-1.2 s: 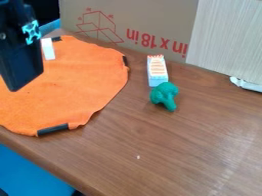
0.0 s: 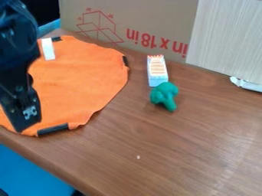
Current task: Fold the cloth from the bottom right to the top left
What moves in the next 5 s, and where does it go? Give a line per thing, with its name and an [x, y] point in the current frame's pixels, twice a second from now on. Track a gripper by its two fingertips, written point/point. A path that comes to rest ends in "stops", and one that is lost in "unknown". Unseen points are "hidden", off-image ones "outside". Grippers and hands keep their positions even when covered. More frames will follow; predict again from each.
orange cloth: [57, 83] [57, 83] [57, 83] [57, 83] [57, 82] [57, 80] [58, 76] [58, 71] [56, 66] [54, 59] [52, 52]
black robot gripper: [31, 127]/[27, 112] [30, 134]/[27, 117] [35, 139]/[32, 122] [42, 141]/[38, 125] [46, 140]/[43, 128] [48, 135]/[45, 125] [43, 112]/[41, 105] [38, 87]/[37, 82] [37, 59]/[35, 54] [38, 38]/[36, 35] [42, 27]/[39, 25]

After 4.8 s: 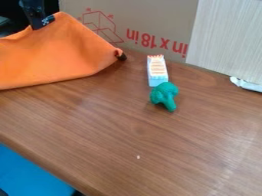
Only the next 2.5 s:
black robot gripper: [41, 28]/[38, 27] [42, 25]/[40, 23] [43, 28]/[40, 25] [45, 36]/[41, 30] [52, 39]/[43, 29] [53, 30]/[45, 22]

